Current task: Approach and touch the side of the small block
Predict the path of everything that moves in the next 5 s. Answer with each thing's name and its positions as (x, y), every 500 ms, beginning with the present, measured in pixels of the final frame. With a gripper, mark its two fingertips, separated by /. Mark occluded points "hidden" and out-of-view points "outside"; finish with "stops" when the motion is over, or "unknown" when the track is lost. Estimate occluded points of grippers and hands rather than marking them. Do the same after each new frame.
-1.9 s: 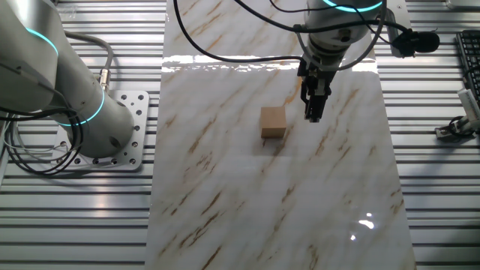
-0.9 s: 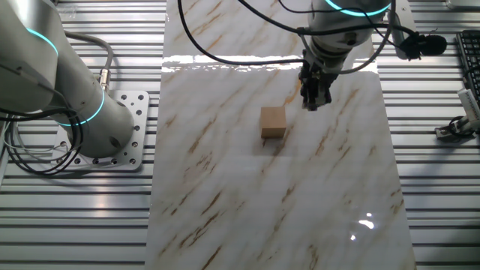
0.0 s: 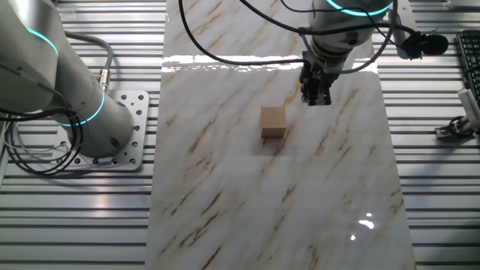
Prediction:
gripper: (306, 99)/(306, 99) (307, 103)/(307, 103) (307, 105)/(307, 105) (306, 109)/(306, 109) (305, 112)/(305, 112) stops

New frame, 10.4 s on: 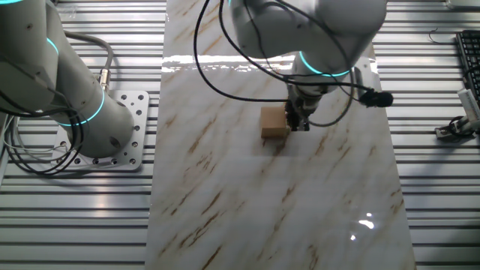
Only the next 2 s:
gripper: (289, 123)/(289, 123) (283, 122)/(283, 122) (297, 120)/(297, 120) (303, 121)/(303, 121) (303, 121)/(303, 121)

